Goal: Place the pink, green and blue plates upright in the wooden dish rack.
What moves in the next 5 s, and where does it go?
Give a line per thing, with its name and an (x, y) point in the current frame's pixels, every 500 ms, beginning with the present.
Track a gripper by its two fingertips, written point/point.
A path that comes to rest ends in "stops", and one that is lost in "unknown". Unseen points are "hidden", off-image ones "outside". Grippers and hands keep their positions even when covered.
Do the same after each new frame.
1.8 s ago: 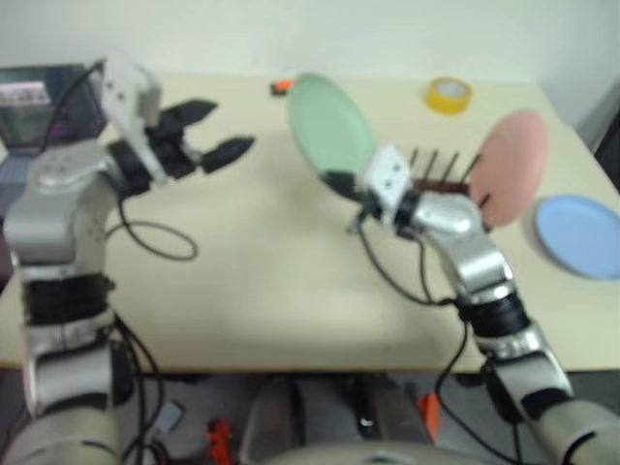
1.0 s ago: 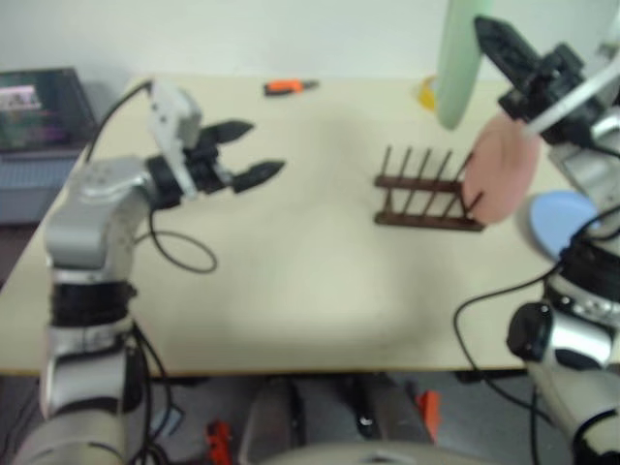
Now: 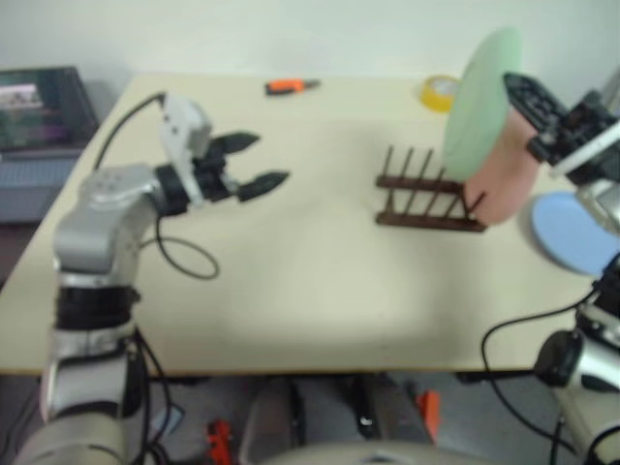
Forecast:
green plate: (481, 105) (478, 117) (472, 129) (465, 141) (460, 159) stops
left gripper: (261, 137)/(291, 174) (261, 138)/(290, 175) (259, 139)/(289, 175) (257, 139)/(287, 175) (259, 143)/(289, 179) (264, 147)/(293, 183) (313, 172)/(333, 214) (336, 182)/(353, 226) (335, 190)/(352, 233) (330, 191)/(349, 235) (330, 192)/(348, 235)
right gripper: (503, 77)/(508, 72) (499, 90)/(504, 85) (493, 100)/(498, 96) (489, 102)/(496, 98) (500, 115)/(500, 94) (531, 111)/(556, 104) (559, 204)/(596, 188) (551, 266)/(584, 239) (544, 277)/(573, 248) (541, 271)/(560, 253) (548, 266)/(556, 261)

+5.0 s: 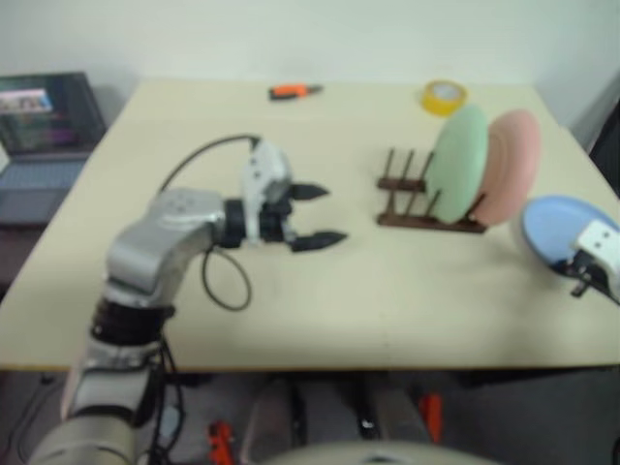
blue plate: (573, 238) (612, 213) (618, 172) (618, 141) (617, 83) (602, 4) (527, 27) (465, 59) (422, 90) (416, 114) (417, 125)
left gripper: (330, 192)/(348, 235) (343, 181)/(360, 226) (355, 180)/(371, 225) (354, 180)/(370, 225) (348, 182)/(363, 226) (339, 181)/(356, 225) (336, 182)/(355, 225) (333, 183)/(353, 225) (332, 183)/(353, 227) (328, 187)/(350, 229) (324, 186)/(346, 228)
right gripper: (548, 266)/(556, 261) (587, 241)/(594, 236) (609, 203)/(616, 199) outside (603, 130)/(608, 124) (599, 0)/(604, 0) (531, 28)/(536, 27) (469, 64)/(474, 60) (426, 93)/(431, 89) (419, 115)/(424, 111) (418, 125)/(422, 121)

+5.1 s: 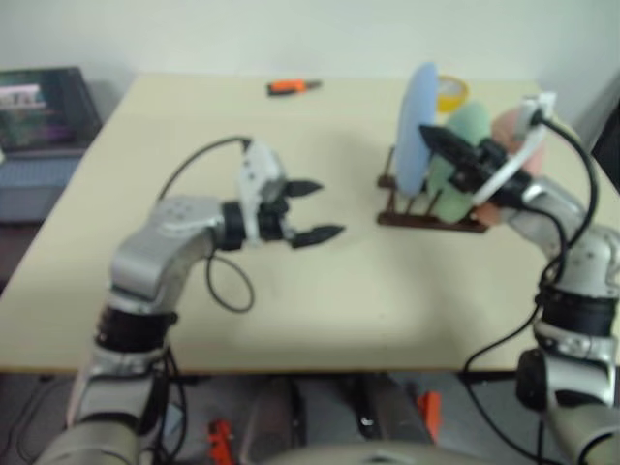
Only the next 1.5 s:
blue plate: (416, 130) (414, 142) (413, 154) (413, 159)
right gripper: (418, 128)/(423, 124) (425, 123)/(441, 113) (432, 117)/(459, 102) (452, 116)/(485, 91)

